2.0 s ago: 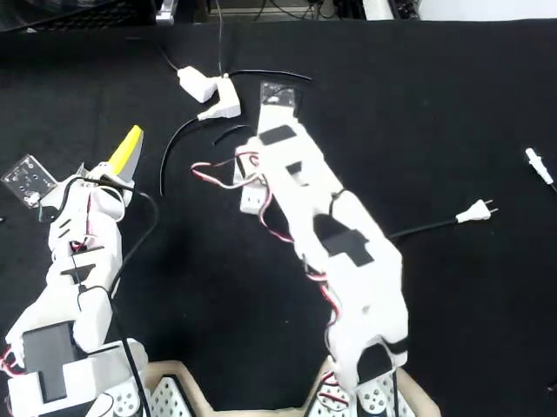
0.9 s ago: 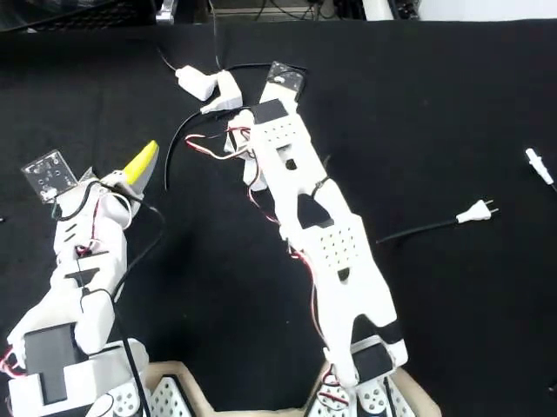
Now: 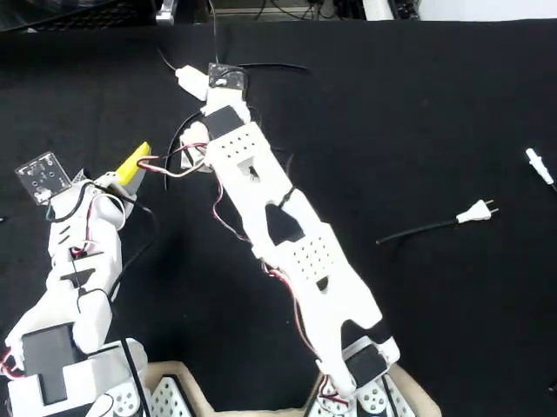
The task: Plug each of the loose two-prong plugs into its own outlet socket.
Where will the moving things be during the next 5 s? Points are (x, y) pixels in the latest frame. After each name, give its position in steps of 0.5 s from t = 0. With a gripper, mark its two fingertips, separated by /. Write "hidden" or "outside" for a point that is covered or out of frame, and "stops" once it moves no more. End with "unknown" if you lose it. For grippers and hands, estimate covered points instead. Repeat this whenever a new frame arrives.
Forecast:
left gripper: (147, 143)/(84, 169) (147, 143)/(84, 169) (146, 143)/(83, 169) (145, 143)/(82, 169) (143, 143)/(80, 169) (140, 141)/(76, 168) (136, 139)/(72, 168) (125, 144)/(60, 173) (103, 148)/(38, 177) (91, 149)/(29, 171) (114, 162)/(59, 170)
right gripper: (213, 158)/(233, 157) (202, 151)/(222, 148) (209, 153)/(229, 150) (217, 155)/(237, 153) (220, 158)/(240, 156) (205, 165)/(224, 161) (200, 162)/(218, 156) (257, 128)/(277, 125) (320, 138)/(340, 138) (335, 170)/(354, 170) (361, 175)/(382, 178)

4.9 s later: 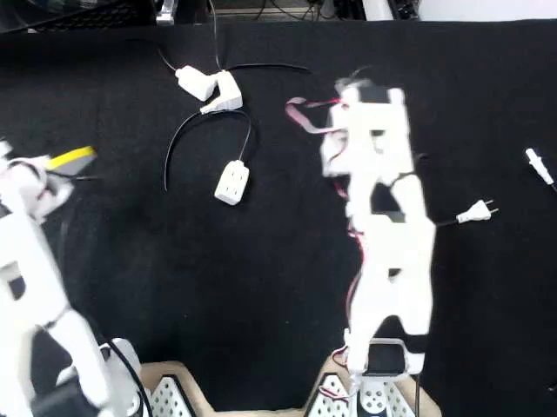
white two-prong plug with black cord: (476, 211) (476, 211) (476, 211) (476, 211) hidden (324, 210) (269, 242) (263, 260) (262, 257) (259, 250) (259, 250)
left gripper: (94, 150)/(39, 161) (192, 210)/(139, 208) (212, 239)/(155, 235) (204, 230)/(150, 228) (202, 230)/(149, 227) (200, 228)/(146, 226) (217, 249)/(163, 242) (234, 250)/(176, 243) (233, 228)/(170, 230) (241, 225)/(178, 227) (257, 218)/(205, 234)
right gripper: (344, 172)/(364, 174) (430, 187)/(453, 195) (444, 209)/(466, 217) (448, 209)/(463, 216) (419, 197)/(433, 198) (334, 222)/(343, 210) (280, 256)/(290, 243) (271, 275)/(284, 264) (271, 279)/(290, 264) (276, 273)/(299, 254) (310, 254)/(337, 243)

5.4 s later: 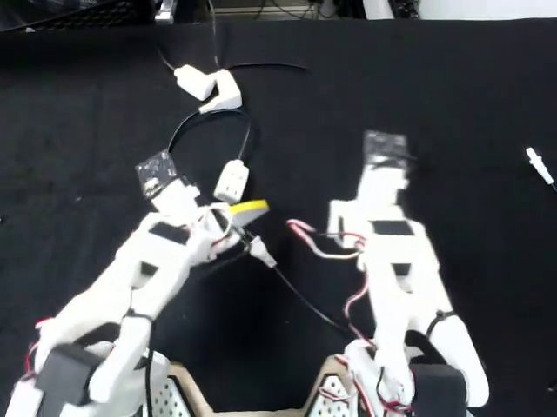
white two-prong plug with black cord: (259, 250) (259, 250) (254, 259) (258, 254) (265, 248) hidden hidden hidden (198, 275) hidden hidden
left gripper: (268, 205)/(228, 243) (281, 233)/(235, 256) (269, 244)/(244, 259) (270, 243)/(251, 255) (250, 252)/(234, 260) (222, 275)/(197, 280) (238, 279)/(192, 280) (245, 287)/(189, 283) (218, 289)/(181, 284) (184, 276)/(168, 280) (185, 275)/(167, 279)
right gripper: (351, 233)/(379, 233) (365, 231)/(393, 236) (368, 230)/(396, 237) (376, 226)/(403, 234) (386, 219)/(413, 229) (382, 220)/(409, 229) (376, 222)/(403, 229) (372, 223)/(400, 229) stops

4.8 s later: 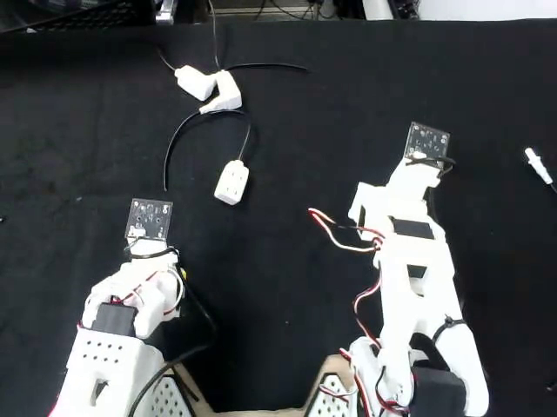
white two-prong plug with black cord: hidden hidden hidden hidden hidden hidden hidden hidden (252, 186) (244, 196) (242, 198)
left gripper: (184, 276)/(168, 280) (187, 272)/(166, 277) (186, 278)/(165, 280) (178, 272)/(160, 276) (180, 268)/(161, 274) (178, 262)/(160, 267) (176, 257)/(159, 261) (209, 232)/(192, 229) (250, 201)/(233, 191) (256, 199)/(238, 189) (254, 202)/(234, 193)
right gripper: (371, 223)/(399, 228) (370, 225)/(398, 230) (370, 226)/(398, 231) (370, 225)/(398, 230) (370, 225)/(398, 230) (370, 225)/(398, 230) (370, 225)/(398, 230) (373, 223)/(401, 228) (377, 220)/(405, 226) (366, 208)/(393, 212) (314, 178)/(341, 177)

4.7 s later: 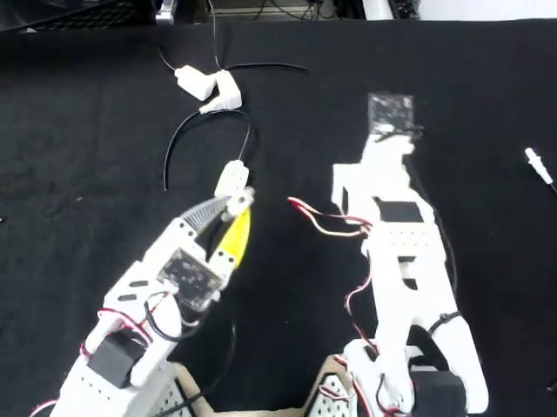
white two-prong plug with black cord: (238, 203) (245, 194) (249, 205) (253, 216) (251, 221) (240, 217) (230, 212) hidden hidden hidden hidden
left gripper: (250, 207)/(231, 197) (257, 198)/(236, 189) (260, 207)/(245, 195) (263, 217)/(254, 201) (261, 220)/(253, 204) (249, 215)/(238, 205) (238, 210)/(223, 206) (232, 193)/(220, 194) (227, 176)/(217, 183) (222, 158)/(214, 171) (218, 169)/(208, 180)
right gripper: (357, 202)/(385, 203) (285, 162)/(312, 160) (277, 171)/(302, 169) (268, 180)/(291, 179) (273, 182)/(297, 182) (300, 172)/(326, 177) (326, 162)/(355, 172) (336, 177)/(364, 186) (346, 192)/(374, 199) (355, 207)/(383, 213) (355, 207)/(383, 213)

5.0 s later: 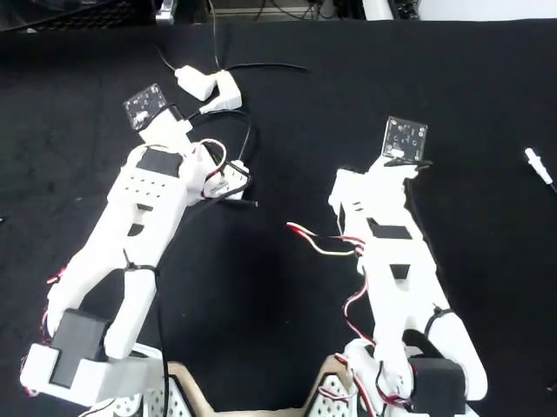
white outlet socket with black cord: (231, 182) (231, 182) (231, 182) (231, 182) (231, 182) (185, 182) stops
left gripper: (218, 169)/(208, 180) (217, 171)/(202, 176) (216, 181)/(202, 175) (121, 184)/(104, 189) (117, 221)/(102, 228) (106, 227)/(92, 237) (107, 227)/(93, 237) (108, 219)/(96, 230) (129, 191)/(115, 201) (157, 175)/(143, 185) (164, 167)/(154, 180)
right gripper: (355, 207)/(383, 213) (355, 207)/(383, 213) (355, 207)/(383, 213) (313, 198)/(340, 195) (263, 200)/(288, 194) (214, 198)/(237, 187) (225, 196)/(248, 187) (287, 196)/(312, 190) (307, 200)/(332, 197) (323, 191)/(347, 192) (326, 189)/(350, 191)

